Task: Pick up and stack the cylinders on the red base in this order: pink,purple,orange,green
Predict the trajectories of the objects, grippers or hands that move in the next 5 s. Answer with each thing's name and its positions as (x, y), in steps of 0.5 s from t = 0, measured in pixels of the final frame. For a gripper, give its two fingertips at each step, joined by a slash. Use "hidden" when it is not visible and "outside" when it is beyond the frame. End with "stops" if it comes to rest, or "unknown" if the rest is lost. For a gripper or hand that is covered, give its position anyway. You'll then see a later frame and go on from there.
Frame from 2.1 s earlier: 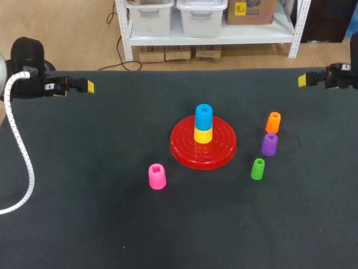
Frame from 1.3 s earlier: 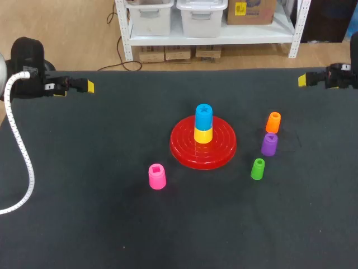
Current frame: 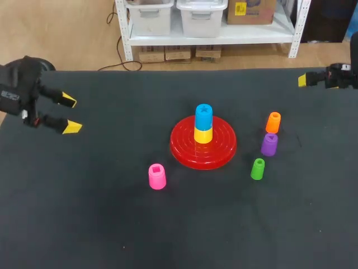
robot's left gripper: (74, 105)/(79, 127) (82, 107)/(74, 137) (87, 113)/(76, 140) (87, 111)/(78, 138) stops
robot's right gripper: (301, 83)/(326, 85) (301, 83)/(326, 85) (301, 83)/(326, 85) (301, 83)/(326, 85) (301, 83)/(326, 84) (246, 87)/(270, 72) (240, 95)/(258, 71) (201, 122)/(210, 90) (192, 125)/(195, 95) (172, 141)/(171, 110) (164, 165)/(160, 136)

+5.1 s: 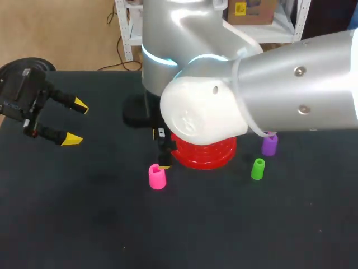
pink cylinder: (157, 177) (157, 177) (157, 177) (157, 177) (157, 177) (158, 171) (158, 157) (186, 103) (201, 91) (204, 97) (205, 99)
robot's right gripper: (163, 166)/(158, 138) (161, 177)/(155, 150) (161, 182)/(156, 154) (160, 187)/(154, 159) (160, 189)/(154, 161) (158, 181)/(155, 168) (158, 162)/(156, 150) (188, 98)/(187, 85) (202, 96)/(203, 85) (203, 100)/(204, 89) (204, 103)/(205, 93)

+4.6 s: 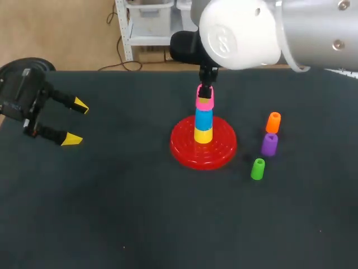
pink cylinder: (205, 98) (205, 100) (202, 99) (204, 101) (205, 100) (205, 102) stops
robot's right gripper: (204, 101)/(205, 90) (204, 103)/(205, 93) (202, 102)/(203, 91) (203, 105)/(204, 94) (204, 104)/(205, 93) (205, 106)/(206, 96) (204, 106)/(205, 95) (203, 109)/(204, 98) (200, 107)/(202, 93) (215, 105)/(222, 78) (243, 132)/(251, 105)

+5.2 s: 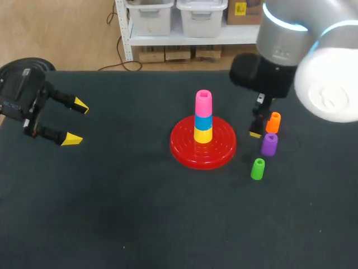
robot's right gripper: (254, 134)/(264, 106) (263, 132)/(273, 107) (266, 138)/(276, 115) (269, 146)/(278, 123) (269, 147)/(278, 124) (267, 150)/(276, 127) (269, 151)/(278, 127) (268, 155)/(277, 132) (267, 155)/(275, 132) stops

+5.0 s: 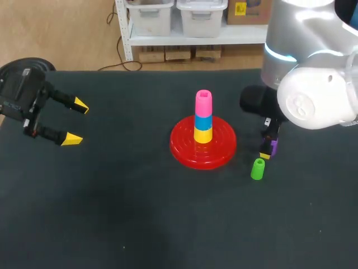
purple cylinder: (270, 145) (269, 147) (266, 133) (263, 114) (253, 99) (232, 88) (215, 81) (211, 84) (207, 86) (205, 88) (204, 88)
robot's right gripper: (266, 156)/(274, 133) (268, 150)/(271, 140) (267, 146)/(270, 138) (268, 123)/(272, 113) (254, 90)/(258, 81) (227, 76)/(230, 66) (212, 79)/(214, 71) (205, 85)/(207, 77) stops

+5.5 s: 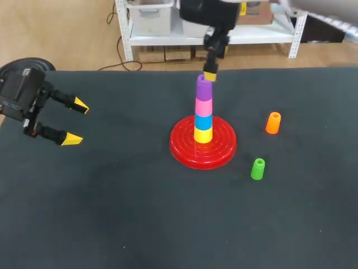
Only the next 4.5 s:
robot's right gripper: (211, 79)/(221, 57) (250, 90)/(264, 70) (261, 104)/(275, 85) (270, 112)/(283, 94) (271, 118)/(284, 100) (271, 123)/(284, 104) (271, 126)/(284, 106) (270, 127)/(283, 108) (270, 129)/(284, 109) (274, 124)/(280, 116)

